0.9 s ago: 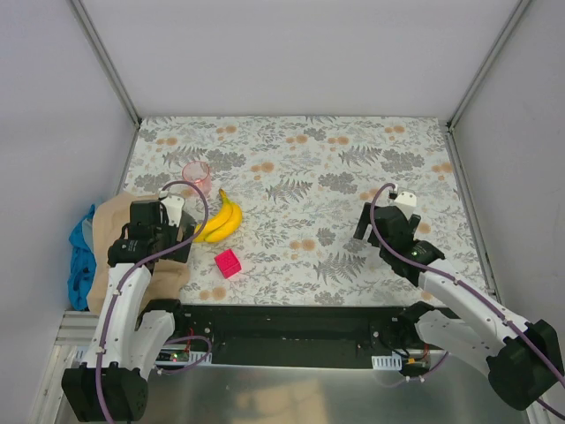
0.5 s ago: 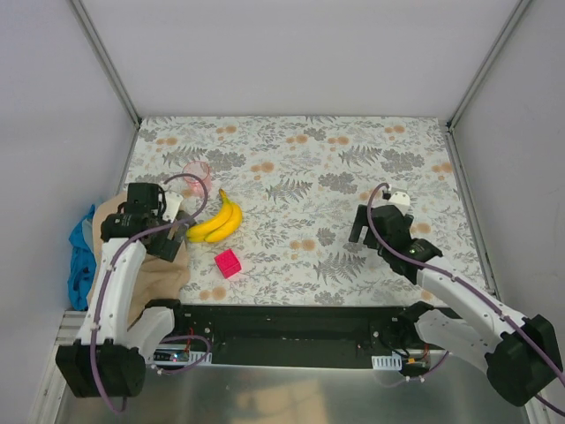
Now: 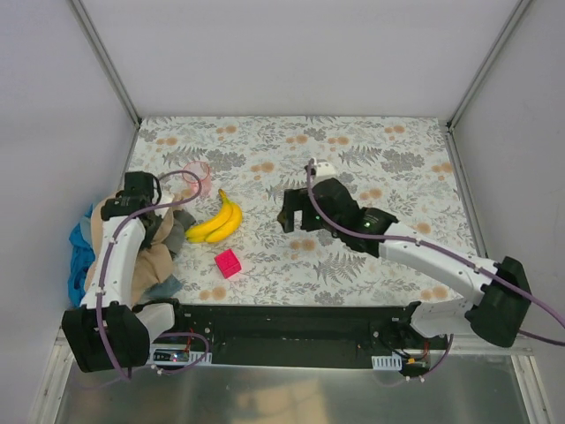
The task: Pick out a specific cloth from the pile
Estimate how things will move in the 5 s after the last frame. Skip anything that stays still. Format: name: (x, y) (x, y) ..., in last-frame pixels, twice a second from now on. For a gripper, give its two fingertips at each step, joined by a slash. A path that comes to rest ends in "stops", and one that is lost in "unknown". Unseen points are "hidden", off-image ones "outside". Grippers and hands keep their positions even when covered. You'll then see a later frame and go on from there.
gray cloth: (159, 231) (157, 218) (159, 220) (160, 221) (162, 222) (160, 217) (144, 180) (146, 124) (237, 130) (339, 149) (382, 157)
tan cloth: (129, 247) (69, 188) (98, 211) (100, 219) (100, 215) (100, 217) (112, 220) (124, 217) stops
slate blue cloth: (155, 281) (129, 205) (135, 230) (138, 235) (138, 233) (139, 224) (145, 257) (146, 263) stops
left gripper: (154, 231)/(147, 246) (111, 156)/(106, 163) (129, 180)/(118, 202) (175, 196)/(159, 224) (183, 203)/(174, 216) (159, 184)/(152, 193) (108, 150)/(102, 161) (135, 91)/(128, 103) (232, 114)/(227, 127) (329, 160)/(328, 173) (360, 186)/(357, 203)
right gripper: (286, 231)/(305, 230) (207, 231)/(226, 231) (197, 237)/(215, 237) (208, 247)/(228, 244) (230, 254)/(252, 250) (252, 257)/(272, 253) (284, 241)/(304, 239) (343, 211)/(359, 217) (376, 205)/(390, 215) (400, 205)/(413, 218) (408, 208)/(422, 220)

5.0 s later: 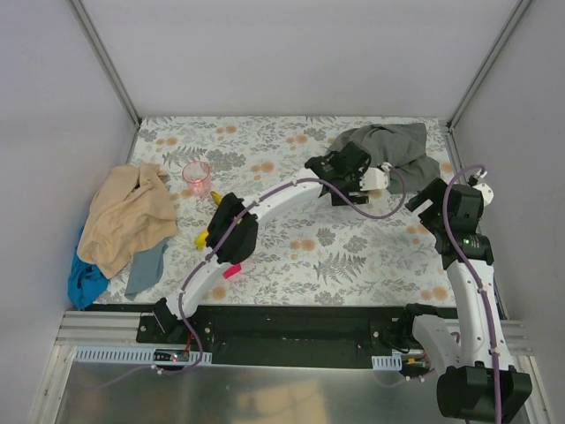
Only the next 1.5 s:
left gripper: (362, 185)/(360, 202) (312, 196)/(277, 212) (209, 203)/(193, 235) (204, 216)/(194, 247)
right gripper: (408, 208)/(422, 220) (400, 209)/(415, 223) (389, 219)/(406, 232) (387, 223)/(405, 237)

